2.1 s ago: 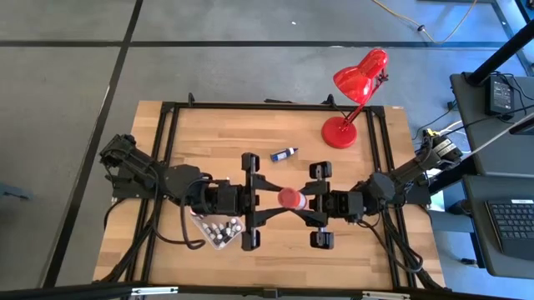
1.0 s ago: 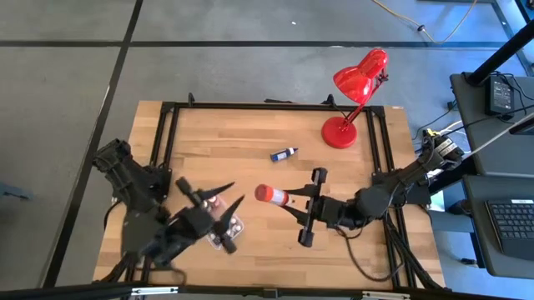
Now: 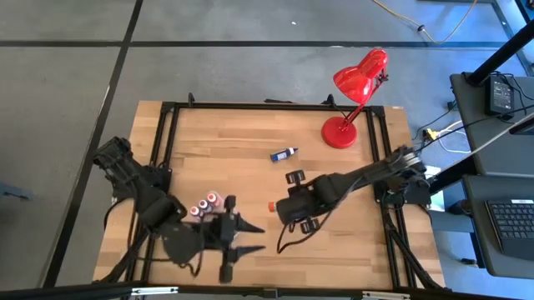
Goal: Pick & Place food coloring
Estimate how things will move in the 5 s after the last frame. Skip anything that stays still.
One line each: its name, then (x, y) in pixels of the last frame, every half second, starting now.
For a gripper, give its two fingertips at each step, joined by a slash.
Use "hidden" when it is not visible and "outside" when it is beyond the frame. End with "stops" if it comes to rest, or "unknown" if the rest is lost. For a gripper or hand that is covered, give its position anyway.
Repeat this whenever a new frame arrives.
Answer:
robot's left gripper: (265, 234)/(265, 248) (255, 212)/(258, 223) (255, 212)/(258, 222) (255, 211)/(258, 222) (255, 211)/(258, 221) (255, 210)/(257, 221) (255, 210)/(258, 221) (254, 215)/(256, 226) (275, 208)/(277, 217) (286, 207)/(286, 218) (293, 199)/(292, 212)
robot's right gripper: (294, 206)/(292, 198) (303, 208)/(298, 202) (302, 208)/(298, 202) (299, 208)/(294, 203) (298, 206)/(294, 201) (301, 206)/(297, 200) (303, 207)/(295, 198) (298, 210)/(294, 197) (307, 209)/(309, 195) (317, 209)/(321, 196) (318, 209)/(322, 196)

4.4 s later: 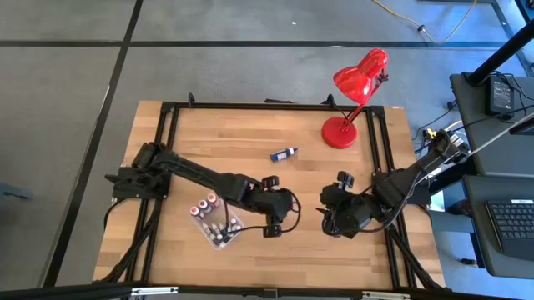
robot's left gripper: (285, 205)/(286, 214) (292, 203)/(292, 217) (289, 199)/(289, 212) (286, 199)/(286, 211) (286, 203)/(286, 209) (259, 199)/(261, 205) (225, 204)/(231, 208) (212, 204)/(218, 206) (215, 200)/(222, 203) (216, 197)/(223, 201) (240, 183)/(245, 189)

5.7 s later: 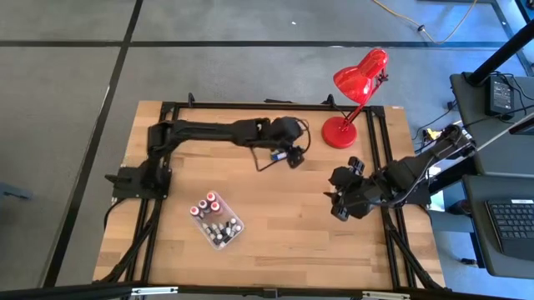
blue food coloring bottle: (284, 154) (284, 154) (284, 154) (281, 153) (280, 139) (280, 115) (260, 135) (245, 150) (231, 158) stops
robot's left gripper: (297, 141)/(303, 152) (292, 143)/(296, 154) (289, 145)/(293, 155) (289, 147)/(290, 152) (289, 148)/(291, 153) (290, 115)/(293, 121) (265, 126)/(267, 132) (246, 147)/(248, 153) (235, 150)/(237, 155) stops
robot's right gripper: (324, 193)/(329, 181) (322, 183)/(327, 171) (321, 180)/(326, 168) (321, 180)/(326, 168) (321, 180)/(327, 168) (321, 178)/(326, 167) (305, 175)/(310, 162) (281, 160)/(286, 147) (259, 163)/(262, 150) (255, 155)/(258, 143) (249, 156)/(253, 148)

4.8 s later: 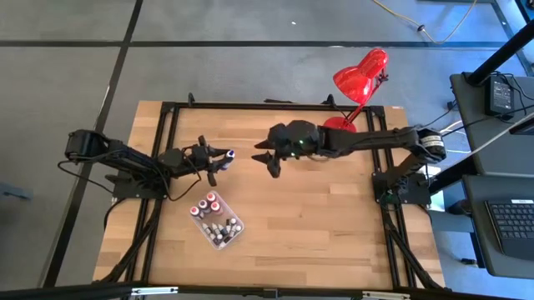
blue food coloring bottle: (228, 160) (228, 159) (229, 159) (231, 157) (232, 155) (233, 155) (233, 155) (234, 156) (252, 159) hidden hidden
robot's left gripper: (231, 152)/(233, 157) (236, 151)/(237, 157) (239, 148)/(241, 154) (240, 147)/(242, 153) (244, 145)/(246, 151) (244, 144)/(246, 151) (244, 144)/(246, 151) (244, 147)/(246, 154) (242, 144)/(246, 155) (246, 159)/(247, 170) (246, 161)/(247, 171)
robot's right gripper: (252, 157)/(255, 147) (239, 149)/(244, 144) (237, 152)/(245, 147) (238, 150)/(246, 145) (238, 148)/(245, 144) (239, 147)/(244, 145) (239, 148)/(244, 146) (242, 150)/(246, 147) (254, 154)/(258, 151) (274, 156)/(276, 151) (276, 166)/(278, 161)

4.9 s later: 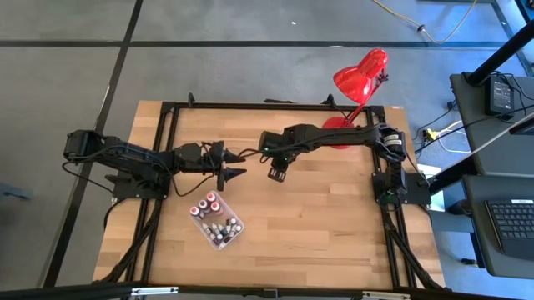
blue food coloring bottle: hidden hidden (279, 167) (279, 167) (279, 167) (279, 167) (279, 167) (279, 167) (279, 167) (261, 170) (232, 201)
robot's left gripper: (246, 161)/(247, 171) (246, 160)/(247, 171) (249, 157)/(249, 171) (263, 155)/(262, 171) (282, 160)/(280, 174) (281, 158)/(280, 172) (281, 157)/(280, 171) (281, 161)/(280, 170) (281, 163)/(280, 168) (262, 162)/(263, 168) (231, 194)/(234, 200)
robot's right gripper: (276, 164)/(278, 159) (277, 169)/(280, 162) (267, 162)/(272, 151) (285, 157)/(291, 144) (300, 165)/(307, 155) (301, 166)/(308, 155) (302, 166)/(308, 155) (303, 164)/(310, 153) (303, 164)/(310, 153) (301, 156)/(308, 145) (296, 152)/(302, 140)

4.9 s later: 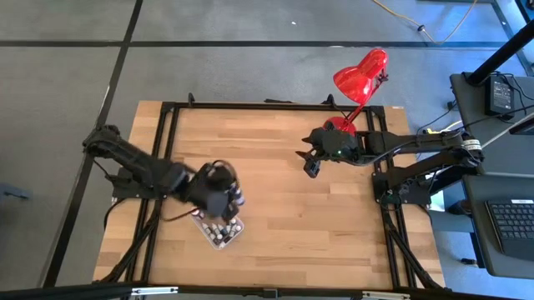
blue food coloring bottle: (237, 196) (214, 220) (211, 219) (209, 216) (207, 214) (206, 212) (206, 212) hidden hidden hidden (205, 208)
robot's left gripper: (236, 187)/(239, 193) (212, 213)/(216, 219) (205, 212)/(209, 217) (205, 209)/(210, 214) (205, 208)/(211, 213) (204, 207)/(210, 212) (204, 206)/(211, 211) (200, 198)/(210, 205) (204, 175)/(213, 184) (234, 191)/(237, 204) (254, 169)/(253, 183)
robot's right gripper: (296, 152)/(302, 140) (296, 152)/(302, 140) (293, 150)/(300, 139) (292, 149)/(299, 139) (292, 149)/(299, 139) (292, 149)/(299, 139) (292, 149)/(299, 139) (292, 150)/(299, 139) (291, 158)/(297, 146) (295, 173)/(297, 160) (306, 179)/(306, 166)

